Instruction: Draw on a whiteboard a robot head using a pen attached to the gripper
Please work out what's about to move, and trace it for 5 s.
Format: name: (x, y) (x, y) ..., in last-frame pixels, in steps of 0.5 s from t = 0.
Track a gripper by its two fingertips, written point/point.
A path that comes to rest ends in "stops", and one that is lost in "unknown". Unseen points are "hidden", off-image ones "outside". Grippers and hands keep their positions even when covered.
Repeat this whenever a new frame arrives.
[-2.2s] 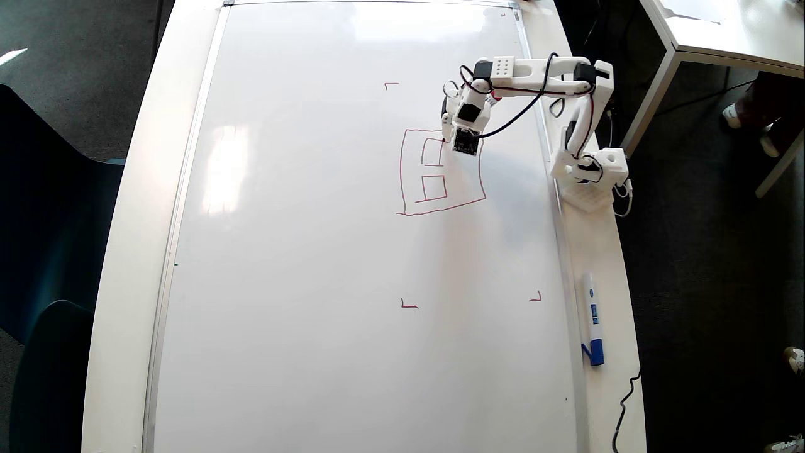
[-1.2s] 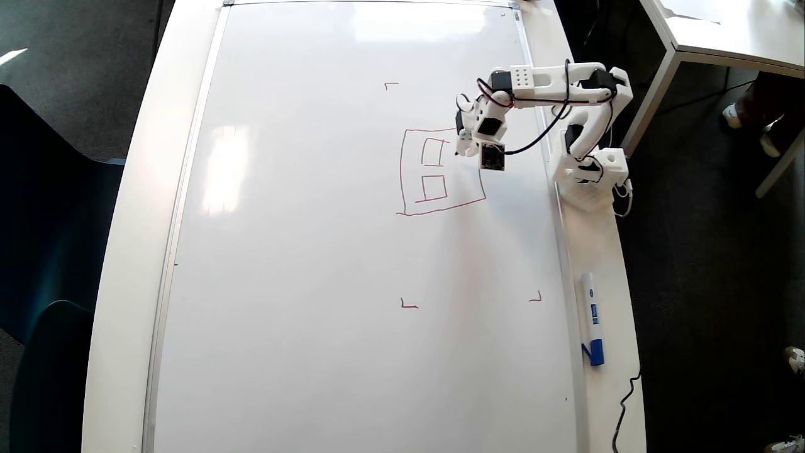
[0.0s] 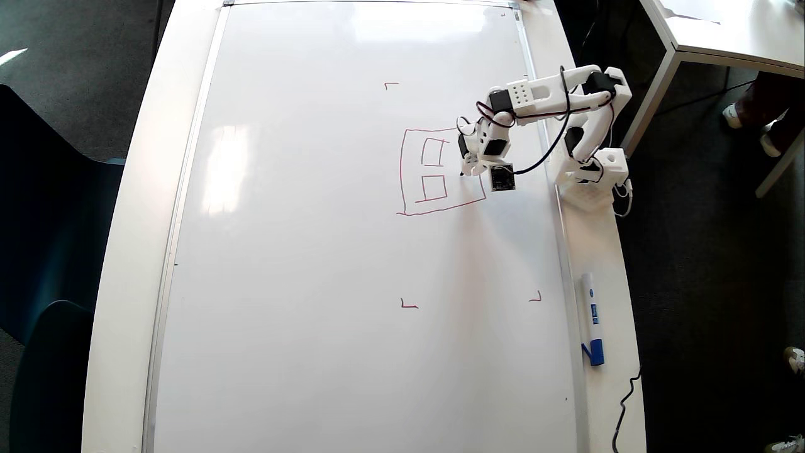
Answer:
red marker pen: (468, 161) (462, 162) (460, 161) (458, 160) (456, 155) (454, 148) (462, 148) (472, 149) (472, 155) (463, 159) (457, 161)
gripper: (465, 178)/(465, 178) (457, 179)/(457, 179) (455, 181)/(455, 181) (459, 184)/(459, 183) (455, 172)/(455, 172) (454, 165)/(454, 165) (460, 165)/(460, 165) (473, 165)/(473, 165) (475, 174)/(475, 174) (462, 176)/(462, 176) (453, 180)/(453, 180)

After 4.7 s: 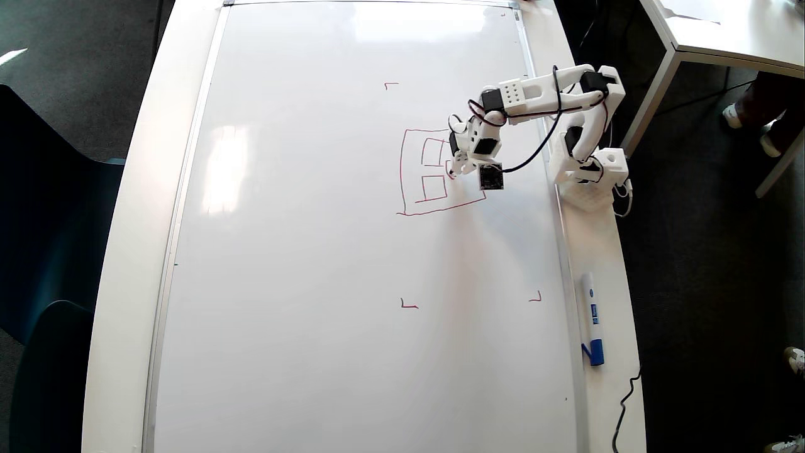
red marker pen: (459, 160) (455, 161) (447, 148) (422, 152) (413, 153) (412, 155) (404, 156) (396, 157) (389, 159) (382, 165) (375, 172)
gripper: (456, 178)/(456, 178) (452, 179)/(452, 179) (440, 165)/(440, 165) (414, 170)/(414, 170) (406, 170)/(406, 170) (409, 170)/(409, 170) (405, 174)/(405, 174) (400, 176)/(400, 176) (385, 176)/(384, 176) (386, 192)/(385, 192) (370, 195)/(370, 195)

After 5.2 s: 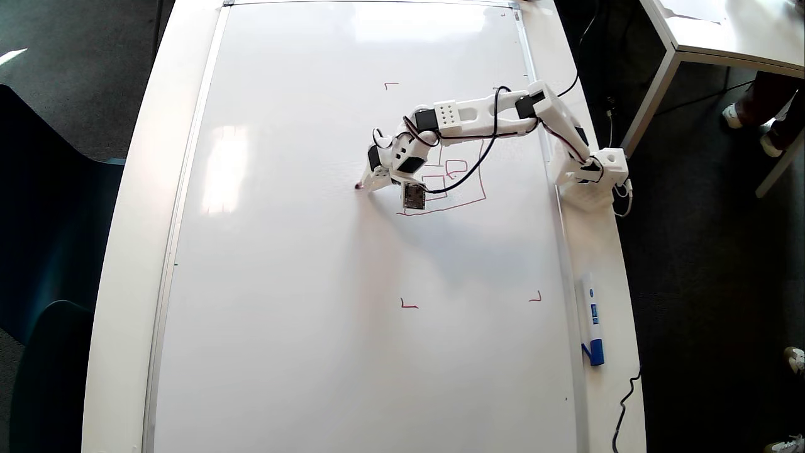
red marker pen: (372, 175) (379, 159) (386, 147) (388, 152) (387, 159) (396, 139) (439, 116) (485, 102) (500, 102) (486, 111) (475, 113)
gripper: (369, 192)/(369, 192) (369, 166)/(369, 166) (386, 166)/(386, 166) (389, 175)/(389, 175) (384, 181)/(384, 181) (380, 158)/(380, 158) (425, 132)/(425, 131) (470, 113)/(470, 113) (490, 113)/(490, 113) (468, 127)/(468, 127) (455, 118)/(455, 117)

